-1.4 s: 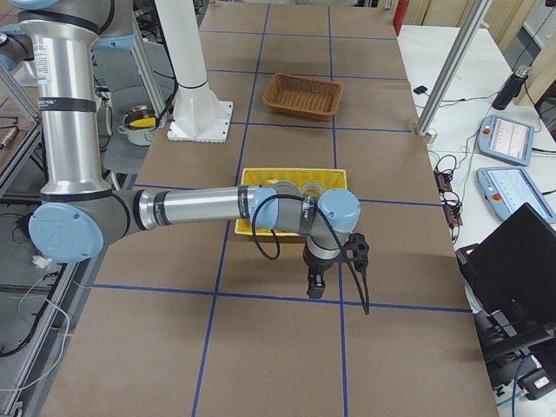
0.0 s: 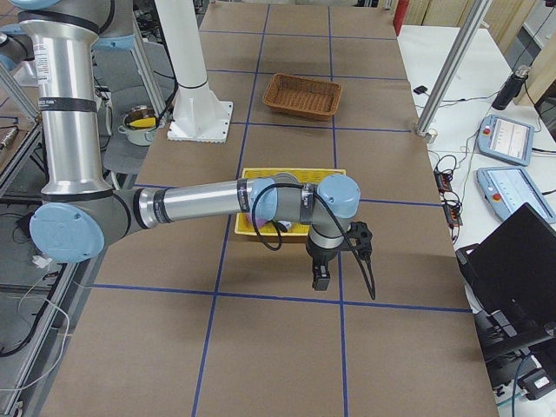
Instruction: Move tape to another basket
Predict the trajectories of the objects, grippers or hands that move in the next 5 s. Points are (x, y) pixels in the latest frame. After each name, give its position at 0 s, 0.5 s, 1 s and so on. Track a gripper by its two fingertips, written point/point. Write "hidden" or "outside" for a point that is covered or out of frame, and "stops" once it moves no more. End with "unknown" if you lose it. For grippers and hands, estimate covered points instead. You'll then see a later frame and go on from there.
yellow tape roll: hidden hidden hidden (311, 195) (311, 195) (311, 195) (311, 195) (311, 195) (311, 195) (316, 183) (324, 165)
robot's right gripper: (313, 255)/(316, 285) (320, 225)/(329, 253) (327, 196)/(340, 221) (324, 171)/(335, 193) (320, 175)/(332, 195) (320, 181)/(332, 200) (317, 188)/(328, 207) (313, 192)/(324, 210) (311, 197)/(321, 212) (316, 196)/(319, 201) (326, 175)/(329, 180)

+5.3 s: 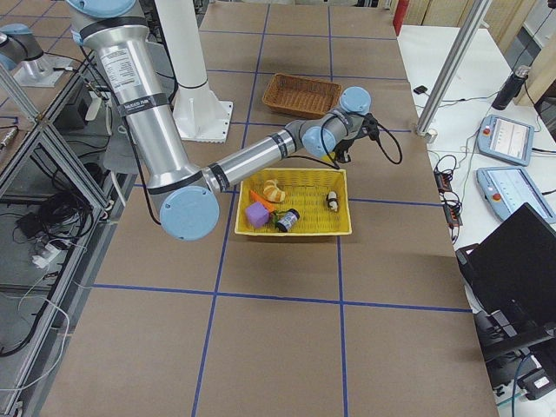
yellow tape roll: (328, 155) (331, 112) (322, 85) (307, 67) (292, 49) (288, 38) (284, 30) (282, 28) stops
robot's left gripper: outside/(323, 1) (330, 9)/(332, 14) (329, 22)/(335, 21) (326, 31)/(336, 22) (317, 34)/(329, 22) (310, 29)/(322, 12) (301, 23)/(315, 3) (298, 19)/outside (294, 20)/outside (287, 24)/(302, 4) (284, 26)/(299, 6)
robot's right gripper: (333, 156)/(335, 161) (330, 123)/(331, 128) (312, 94)/(312, 99) (300, 75)/(299, 80) (290, 59)/(290, 64) (285, 46)/(284, 51) (283, 40)/(282, 46) (281, 38)/(281, 44) stops

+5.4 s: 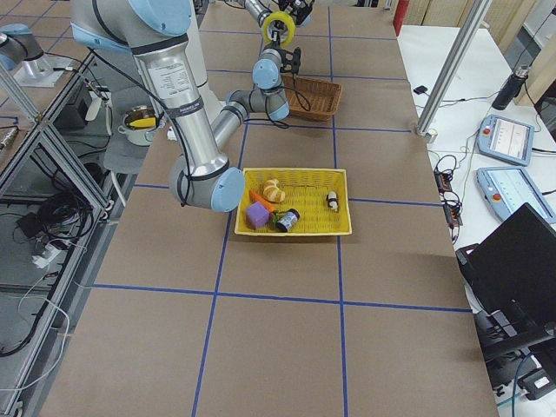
yellow tape roll: (278, 30) (278, 30) (278, 30) (278, 30) (277, 30) (276, 31) (277, 32) (282, 41) (290, 55) (298, 69) (305, 80)
robot's left gripper: (282, 26)/(296, 8) (282, 26)/(294, 10) (282, 26)/(292, 12) (282, 25)/(290, 15) (283, 24)/(288, 17) (283, 22)/(286, 18) (283, 22)/(286, 18) (292, 40)/(294, 36) (300, 60)/(302, 57) (301, 71)/(302, 70) (305, 82)/(306, 84)
robot's right gripper: (277, 39)/(277, 45) (278, 39)/(277, 45) (278, 39)/(277, 45) (278, 39)/(277, 45) (278, 34)/(277, 49) (282, 27)/(277, 50) (288, 37)/(285, 62) (315, 62)/(315, 87) (345, 84)/(346, 110) (358, 116)/(364, 139) (358, 145)/(368, 167)

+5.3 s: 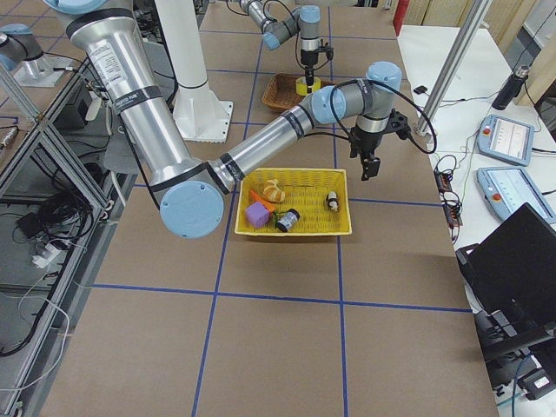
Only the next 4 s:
yellow tape roll: (308, 86) (308, 90) (307, 95) (307, 99) stops
robot's left gripper: (308, 90)/(309, 92) (309, 97)/(309, 99) (304, 82)/(304, 90) (316, 44)/(314, 54) (327, 7)/(325, 16) outside/(322, 3) outside stops
robot's right gripper: (353, 157)/(364, 178) (348, 169)/(360, 191) (346, 171)/(357, 193) (345, 177)/(356, 200) (337, 193)/(346, 219) (329, 223)/(337, 250) (317, 245)/(322, 275) (313, 256)/(318, 286) (314, 258)/(317, 288)

